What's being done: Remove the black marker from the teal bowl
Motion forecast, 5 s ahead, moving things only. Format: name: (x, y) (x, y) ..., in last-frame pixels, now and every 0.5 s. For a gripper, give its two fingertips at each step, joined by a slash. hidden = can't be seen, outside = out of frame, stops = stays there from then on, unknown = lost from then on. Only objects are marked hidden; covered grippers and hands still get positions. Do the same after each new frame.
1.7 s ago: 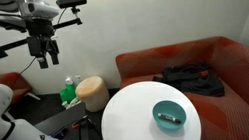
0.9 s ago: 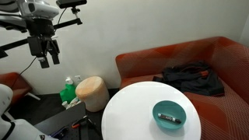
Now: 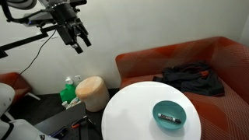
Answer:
gripper: (82, 52)/(90, 46) (109, 50)/(114, 40) (130, 65)/(131, 54) (132, 70)/(133, 58) (140, 77)/(140, 63) (156, 89)/(155, 74) (161, 97)/(160, 83) (162, 98)/(161, 83) (161, 104)/(161, 89) (162, 112)/(162, 96) (164, 115)/(165, 102)

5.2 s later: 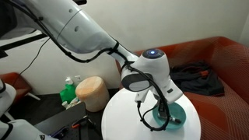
black marker: (170, 119) (170, 119) (170, 119) (170, 119) (170, 119) (170, 116) (170, 113) (167, 106) (162, 99) (149, 88) (141, 88)
gripper: (165, 115)/(166, 103) (167, 117)/(168, 104) (169, 118)/(169, 106) (169, 122)/(169, 110) (170, 123)/(170, 112) (171, 118)/(171, 114) (172, 115)/(172, 113) (169, 108)/(169, 105) (164, 101)/(164, 98) (151, 89)/(151, 87) (140, 85)/(138, 83)

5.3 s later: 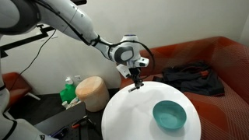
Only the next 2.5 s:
black marker: (136, 88) (139, 94) (141, 96) (144, 98) (146, 100) (145, 100)
gripper: (138, 88)/(137, 87) (142, 94)/(140, 93) (143, 96)/(142, 95) (145, 97)/(141, 95) (145, 95)/(137, 91) (143, 91)/(135, 86)

